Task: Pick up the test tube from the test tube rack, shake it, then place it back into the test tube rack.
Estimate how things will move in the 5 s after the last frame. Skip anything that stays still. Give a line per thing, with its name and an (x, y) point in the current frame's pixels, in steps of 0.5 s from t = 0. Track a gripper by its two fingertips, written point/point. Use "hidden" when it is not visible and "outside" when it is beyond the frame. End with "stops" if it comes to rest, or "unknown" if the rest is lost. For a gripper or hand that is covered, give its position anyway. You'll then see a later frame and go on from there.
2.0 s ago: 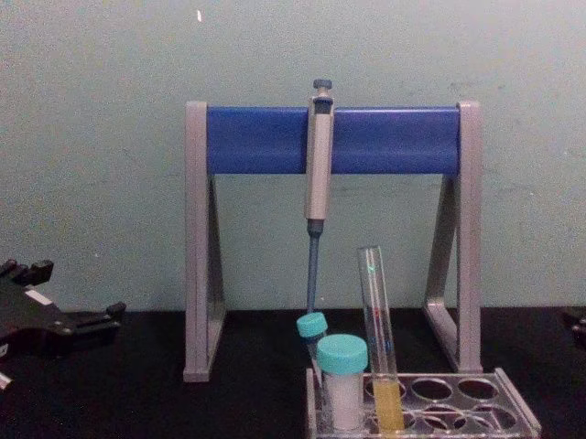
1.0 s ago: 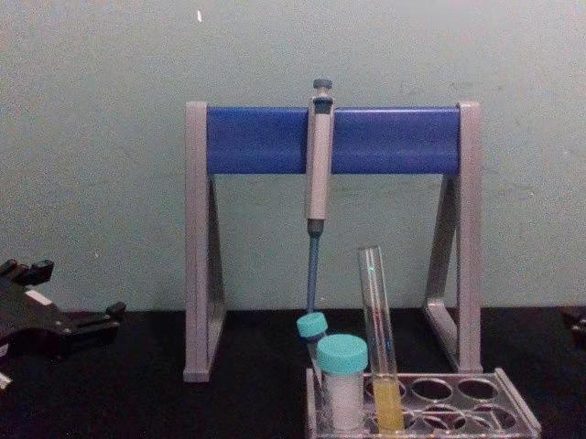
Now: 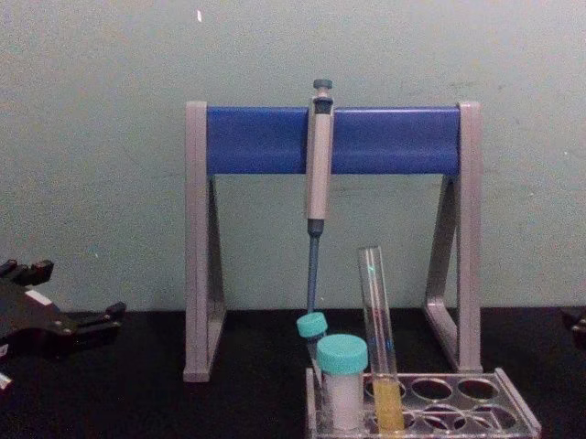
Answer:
robot's right gripper: (570, 314)/outside (570, 314)/outside (566, 318)/outside (508, 304)/(571, 273) (423, 322)/(475, 289) (374, 325)/(423, 292) (359, 316)/(407, 286) (350, 318)/(397, 289) (350, 318)/(398, 288) (358, 311)/(388, 292) (371, 305)/(382, 298)

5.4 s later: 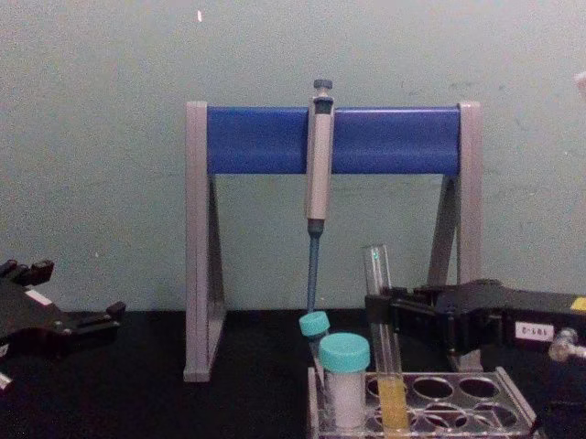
glass test tube with yellow liquid: (386, 347) (391, 339) (399, 327) (407, 315) (414, 250) (420, 225) (447, 235) (441, 250) (405, 214) (437, 208) (472, 224)
robot's right gripper: (371, 305)/(382, 298) (372, 305)/(383, 298) (385, 292)/(397, 284) (399, 258)/(411, 250) (412, 179)/(424, 172) (414, 165)/(426, 160) (444, 171)/(456, 165) (438, 184)/(451, 179) (402, 154)/(414, 149) (429, 152)/(442, 147) (476, 162)/(489, 156)

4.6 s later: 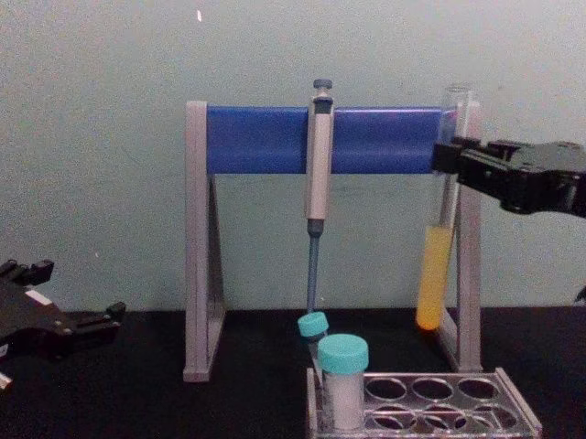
glass test tube with yellow liquid: (443, 207) (480, 229) (417, 213) (432, 200) (466, 217) (439, 244) (411, 198) (426, 195) (434, 197) (432, 207) (429, 220)
robot's right gripper: (441, 152)/(454, 146) (474, 167)/(487, 161) (413, 148)/(426, 144) (427, 141)/(441, 136) (461, 159)/(475, 153) (435, 181)/(448, 176) (409, 140)/(423, 136) (432, 136)/(446, 131) (431, 138)/(445, 133) (431, 142)/(445, 137) (428, 157)/(441, 152)

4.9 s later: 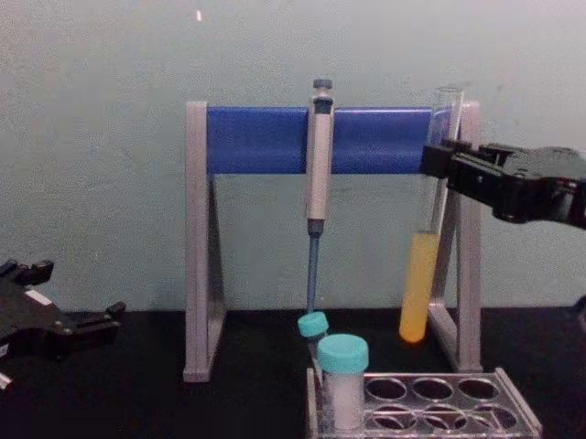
glass test tube with yellow liquid: (430, 215) (422, 241) (417, 267) (414, 290) (406, 310) (401, 327) (399, 340) (399, 345) (398, 348) (395, 348) (386, 348)
robot's right gripper: (428, 155)/(441, 150) (423, 176)/(434, 171) (415, 204)/(426, 198) (412, 224)/(423, 218) (403, 247)/(414, 240) (394, 273)/(405, 265) (392, 296)/(403, 288) (391, 308)/(402, 300) (390, 312)/(402, 304) (386, 316)/(402, 305) (372, 324)/(412, 296)

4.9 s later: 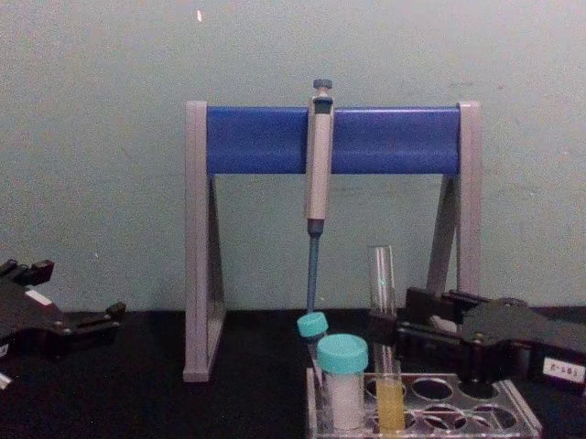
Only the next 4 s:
robot's right gripper: (373, 322)/(410, 297) (368, 327)/(417, 293) (381, 249)/(434, 219) (489, 165)/(567, 141) (527, 274)/outside (535, 351)/outside (535, 371)/outside stops

